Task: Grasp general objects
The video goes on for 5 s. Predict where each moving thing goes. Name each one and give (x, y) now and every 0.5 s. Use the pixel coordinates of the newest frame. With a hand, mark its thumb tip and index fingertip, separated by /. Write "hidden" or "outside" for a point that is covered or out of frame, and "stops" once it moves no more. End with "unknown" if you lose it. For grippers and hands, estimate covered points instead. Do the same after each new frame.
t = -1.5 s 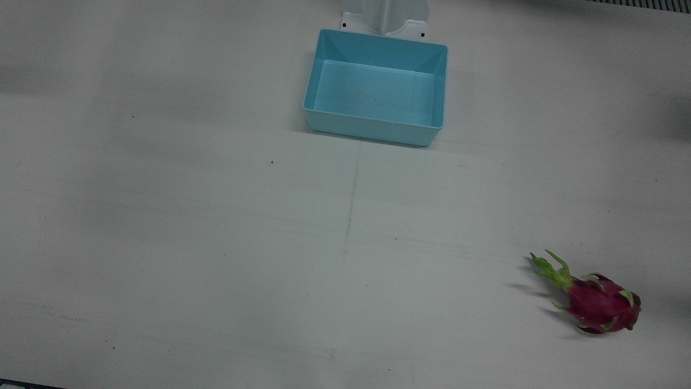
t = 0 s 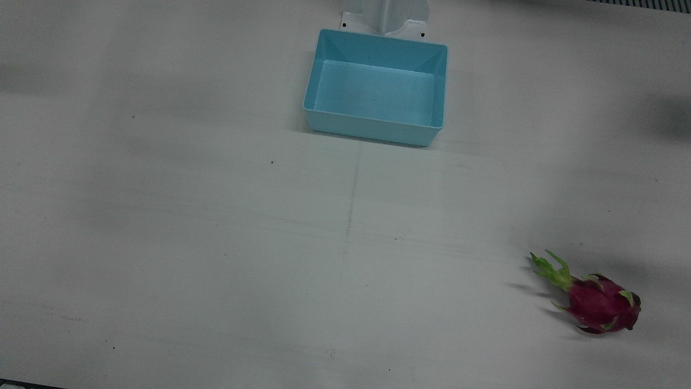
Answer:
pink dragon fruit: (594, 299) (594, 299) (594, 299) (594, 299) (594, 299) (594, 300) (593, 302) (595, 302) (593, 296) (569, 273) (546, 250)
white robot hand: outside (641, 273)/(601, 363) (631, 267)/(589, 354) (621, 263)/(580, 346) (617, 261)/(578, 343) (613, 261)/(576, 341) (610, 264)/(575, 342) (613, 265)/(581, 336) (613, 263)/(582, 323) (591, 249)/(553, 301) (570, 235)/(524, 278)

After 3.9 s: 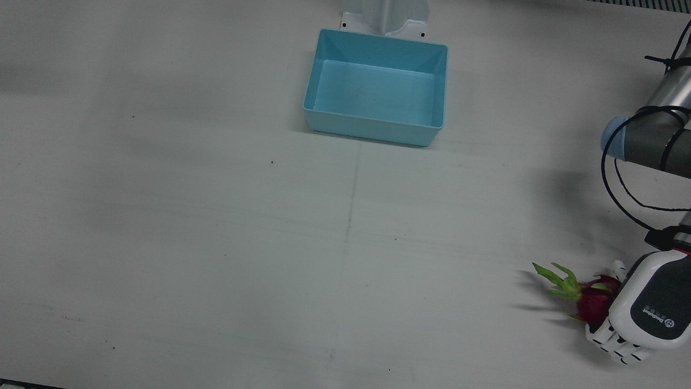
pink dragon fruit: (598, 301) (575, 279) (551, 256) (511, 218) (412, 122) (387, 63) (376, 28) (377, 33) (381, 57) (360, 72) (349, 77)
white robot hand: (618, 266)/(588, 328) (596, 252)/(559, 306) (575, 238)/(530, 283) (534, 209)/(484, 245) (428, 118)/(379, 146) (400, 62)/(350, 82) (388, 28)/(339, 40) (387, 22)/(340, 23) (388, 28)/(344, 17) (399, 46)/(355, 35) (518, 124)/(473, 145)

